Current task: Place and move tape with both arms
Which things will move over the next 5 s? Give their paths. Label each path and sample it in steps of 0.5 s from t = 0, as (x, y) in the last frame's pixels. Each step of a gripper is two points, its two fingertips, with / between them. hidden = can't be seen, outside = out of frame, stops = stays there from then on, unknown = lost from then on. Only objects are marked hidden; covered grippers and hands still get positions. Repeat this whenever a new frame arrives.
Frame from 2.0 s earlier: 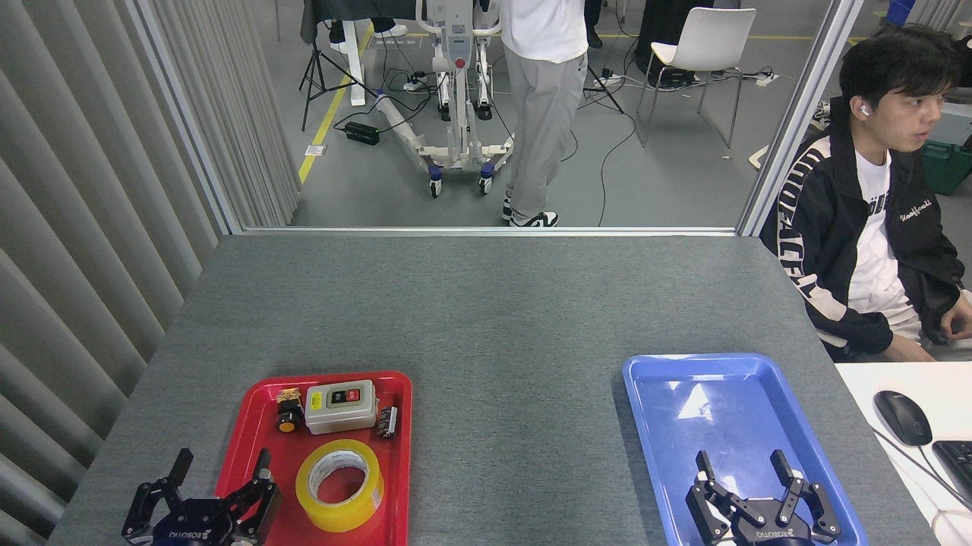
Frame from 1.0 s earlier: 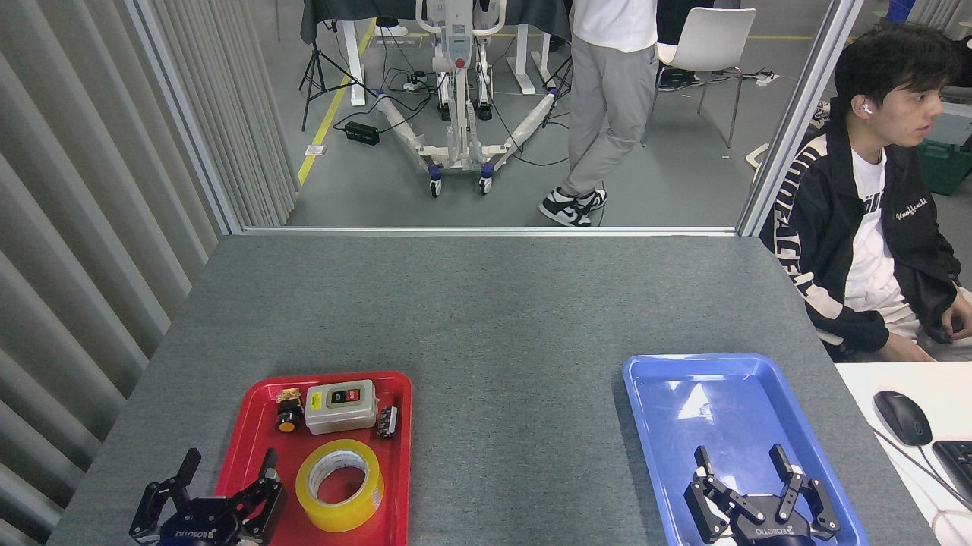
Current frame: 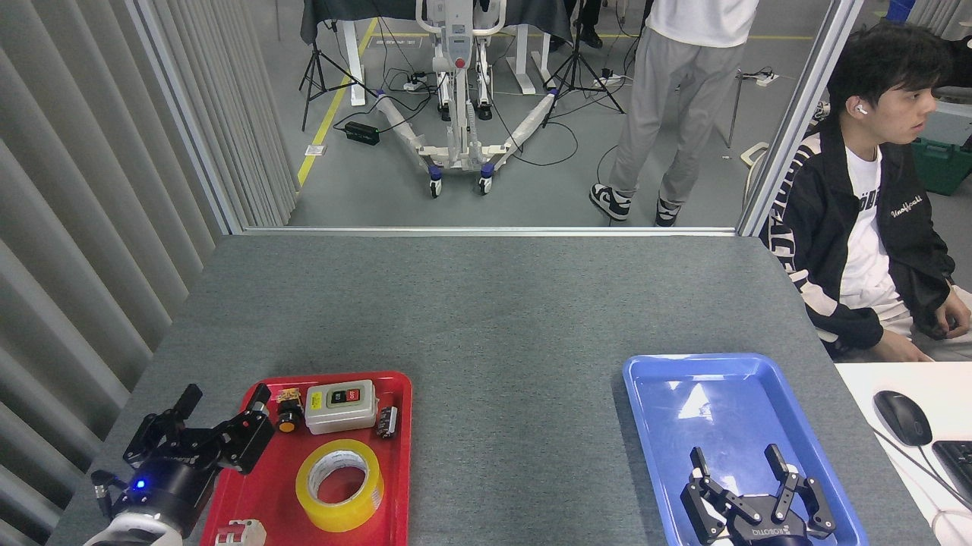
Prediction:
yellow tape roll: (339, 485) (339, 485) (339, 485) (339, 485) (339, 485) (339, 485) (377, 436) (517, 401) (563, 416) (582, 423) (586, 430)
robot's left gripper: (201, 385)/(264, 384) (273, 415)/(322, 421) (275, 455)/(324, 462) (272, 470)/(323, 474) (277, 476)/(321, 479) (306, 482)/(316, 483) (351, 428)/(351, 428) (512, 383)/(512, 383) (582, 415)/(582, 415) stops
robot's right gripper: (766, 445)/(696, 449) (760, 445)/(692, 449) (750, 443)/(683, 449) (743, 444)/(675, 451) (741, 445)/(673, 453) (744, 445)/(676, 453) (743, 445)/(675, 453) (724, 443)/(659, 458) (675, 457)/(624, 503) (662, 455)/(615, 510) (623, 445)/(579, 503)

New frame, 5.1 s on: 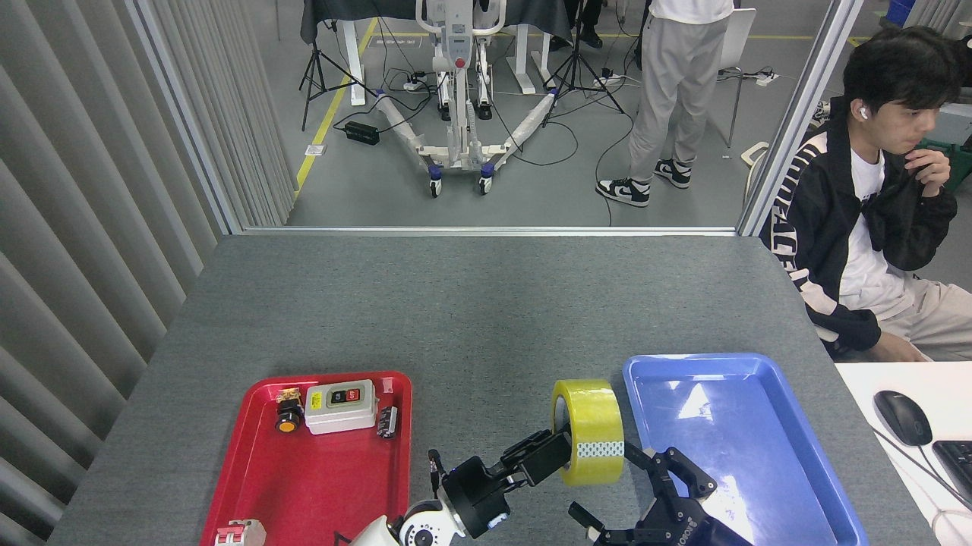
yellow tape roll: (588, 432) (594, 444) (641, 484) (718, 470) (810, 440) (791, 441) (783, 450) (745, 450) (725, 443) stops
robot's left gripper: (586, 418)/(586, 418) (588, 426)/(594, 427) (566, 424)/(581, 426) (466, 375)/(478, 373) (282, 391)/(331, 389) (177, 431)/(251, 428) (163, 448)/(236, 433) (165, 450)/(237, 435) (173, 450)/(245, 437) (207, 424)/(276, 427) (228, 432)/(294, 433)
robot's right gripper: (615, 443)/(572, 502) (567, 473)/(562, 481) (578, 502)/(578, 502) (658, 475)/(658, 475) (766, 431)/(766, 431) (725, 439)/(722, 439) (738, 441)/(733, 441) (736, 454)/(684, 453) (746, 426)/(690, 425) (815, 389)/(752, 394) (824, 431)/(756, 432)

